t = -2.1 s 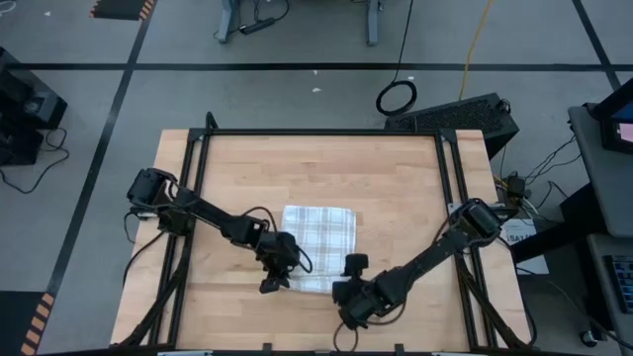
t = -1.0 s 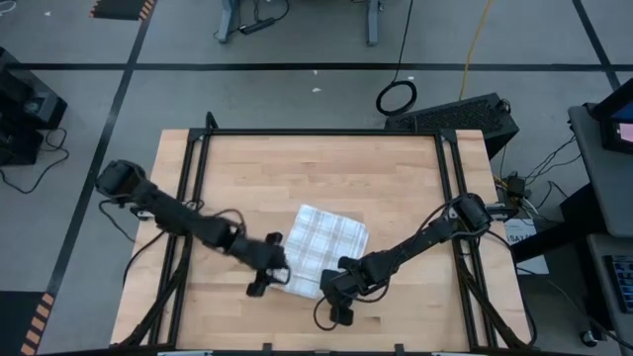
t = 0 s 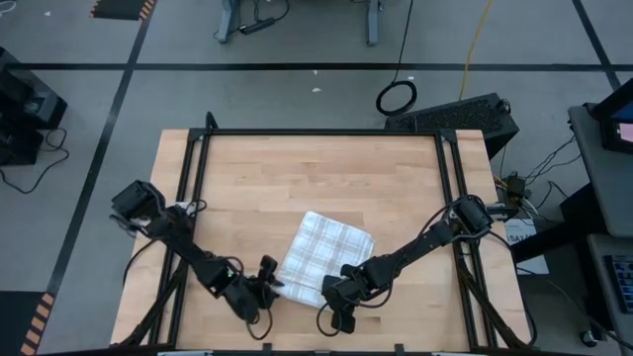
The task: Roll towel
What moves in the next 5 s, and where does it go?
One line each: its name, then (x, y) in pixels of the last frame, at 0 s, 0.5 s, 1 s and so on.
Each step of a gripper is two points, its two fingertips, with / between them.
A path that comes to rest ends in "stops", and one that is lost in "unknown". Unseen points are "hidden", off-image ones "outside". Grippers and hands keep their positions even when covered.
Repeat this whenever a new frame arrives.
robot's left gripper: (284, 286)/(279, 296) (281, 295)/(280, 297) (287, 289)/(287, 291) (287, 283)/(287, 284) (288, 282)/(288, 284) (289, 277)/(287, 282) (286, 285)/(278, 299) (289, 283)/(282, 295) (290, 284)/(288, 288) (273, 300)/(272, 302) (278, 289)/(278, 291)
robot's right gripper: (336, 308)/(336, 307) (340, 311)/(341, 304) (343, 317)/(343, 300) (339, 303)/(340, 288) (340, 299)/(341, 285) (343, 296)/(343, 295) (339, 309)/(339, 308) (338, 313)/(339, 311) (338, 313)/(339, 311) (345, 318)/(346, 302) (334, 321)/(335, 303)

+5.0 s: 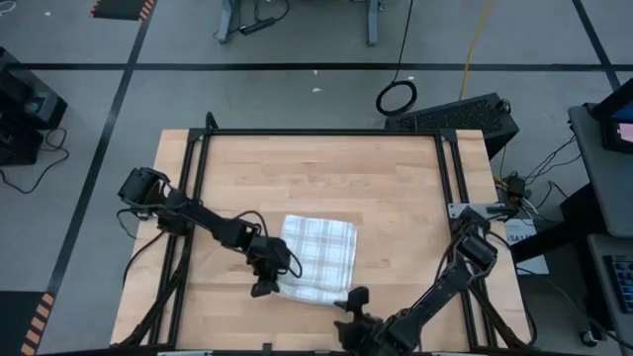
white plaid towel: (316, 260) (314, 255) (313, 253) (310, 253) (307, 253) (303, 254) (303, 256) (303, 256) (301, 258) (296, 262) (295, 262)
robot's left gripper: (278, 289)/(278, 291) (280, 287)/(280, 288) (280, 287)/(280, 288) (282, 285)/(282, 287) (276, 276)/(273, 282) (277, 277)/(274, 288) (278, 286)/(276, 297) (277, 284)/(274, 299) (276, 290)/(276, 292) (275, 294)/(274, 296) (272, 294)/(272, 296)
robot's right gripper: (334, 321)/(335, 303) (330, 303)/(332, 286) (331, 296)/(332, 282) (331, 290)/(332, 276) (329, 286)/(329, 283) (323, 291)/(324, 289) (322, 291)/(322, 289) (321, 291)/(322, 289) (321, 292)/(321, 289) (320, 297)/(320, 281) (311, 298)/(309, 282)

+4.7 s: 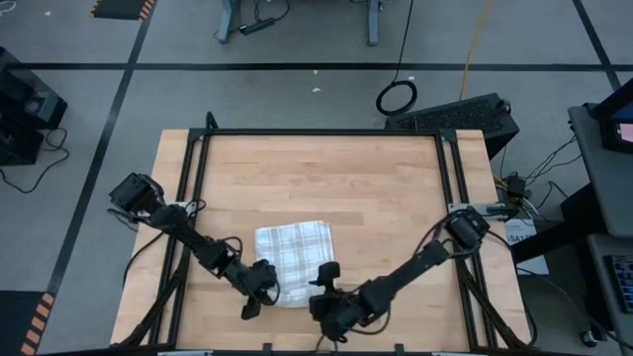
robot's left gripper: (274, 301)/(274, 303) (271, 294)/(271, 296) (272, 295)/(272, 297) (266, 297)/(261, 311) (260, 281)/(254, 300) (271, 284)/(265, 309) (276, 275)/(272, 297) (275, 277)/(275, 281) (275, 279)/(274, 284) (270, 277)/(270, 280) (273, 272)/(271, 278)
robot's right gripper: (310, 301)/(310, 282) (312, 305)/(311, 288) (316, 300)/(317, 281) (320, 300)/(321, 298) (317, 297)/(319, 294) (315, 292)/(316, 289) (314, 291)/(315, 289) (314, 296)/(315, 288) (322, 311)/(323, 291) (318, 297)/(322, 278) (317, 288)/(320, 281)

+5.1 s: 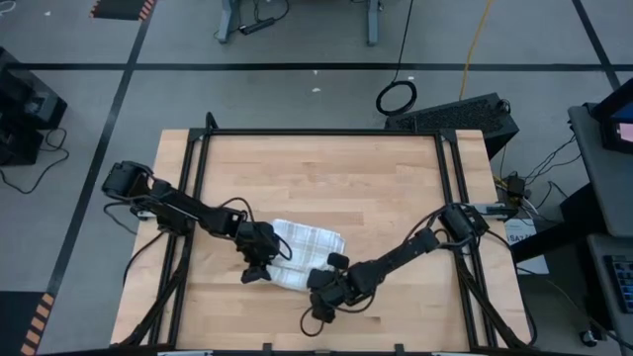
white plaid towel: (303, 257) (302, 258) (302, 258) (303, 259) (304, 259) (303, 261) (299, 264) (295, 265) (297, 262) (296, 265) (294, 267)
robot's left gripper: (273, 271)/(271, 279) (265, 262)/(258, 275) (264, 275)/(257, 289) (273, 268)/(266, 285) (278, 263)/(272, 281) (277, 260)/(271, 279) (269, 285)/(268, 287) (269, 281)/(268, 283) (271, 279)/(271, 281) (276, 277)/(273, 284) (269, 272)/(260, 286)
robot's right gripper: (317, 288)/(318, 284) (317, 291)/(319, 288) (318, 293)/(319, 290) (317, 294)/(318, 291) (316, 296)/(318, 293) (317, 296)/(318, 293) (324, 297)/(325, 285) (313, 303)/(312, 286) (318, 289)/(319, 273) (321, 287)/(322, 285) (319, 292)/(320, 289)

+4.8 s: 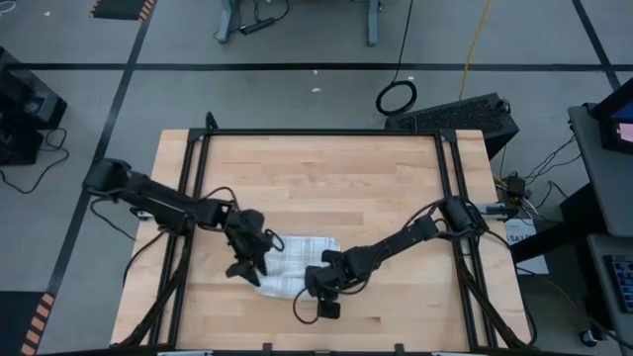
white plaid towel: (295, 268) (294, 265) (292, 261) (292, 259) (293, 260) (298, 263) (295, 268) (289, 267) (284, 262) stops
robot's left gripper: (267, 277)/(260, 287) (265, 283)/(257, 300) (268, 279)/(258, 300) (272, 270)/(261, 295) (271, 261)/(262, 285) (268, 273)/(266, 279) (264, 284)/(263, 288) (261, 274)/(260, 277) (261, 271)/(259, 274) (250, 275)/(245, 282) (252, 246)/(247, 260)
robot's right gripper: (322, 292)/(322, 289) (314, 290)/(314, 287) (312, 288)/(313, 286) (310, 289)/(311, 287) (311, 290)/(312, 287) (313, 292)/(314, 287) (316, 296)/(317, 283) (308, 293)/(313, 273) (307, 280)/(309, 272) (309, 283)/(310, 279) (310, 280)/(311, 277)

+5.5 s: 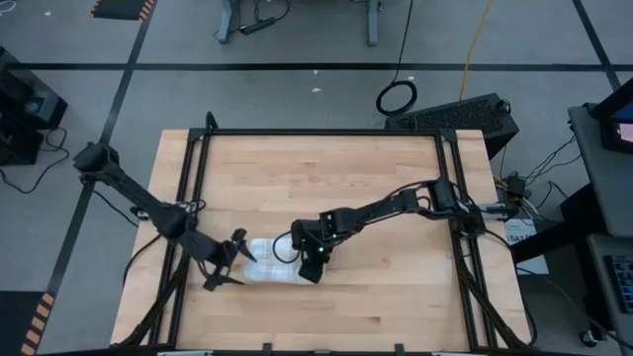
robot's left gripper: (256, 265)/(244, 286) (264, 255)/(257, 280) (261, 269)/(260, 271) (261, 269)/(260, 273) (258, 264)/(258, 267) (258, 264)/(257, 267) (258, 263)/(258, 266) (261, 264)/(260, 268) (256, 260)/(249, 277) (251, 255)/(244, 275) (261, 261)/(256, 280)
robot's right gripper: (310, 274)/(311, 271) (309, 272)/(310, 269) (307, 272)/(309, 268) (310, 279)/(309, 264) (307, 276)/(306, 260) (306, 270)/(303, 253) (310, 269)/(305, 254) (306, 261)/(303, 246) (311, 269)/(312, 265) (310, 282)/(312, 279) (309, 282)/(311, 279)

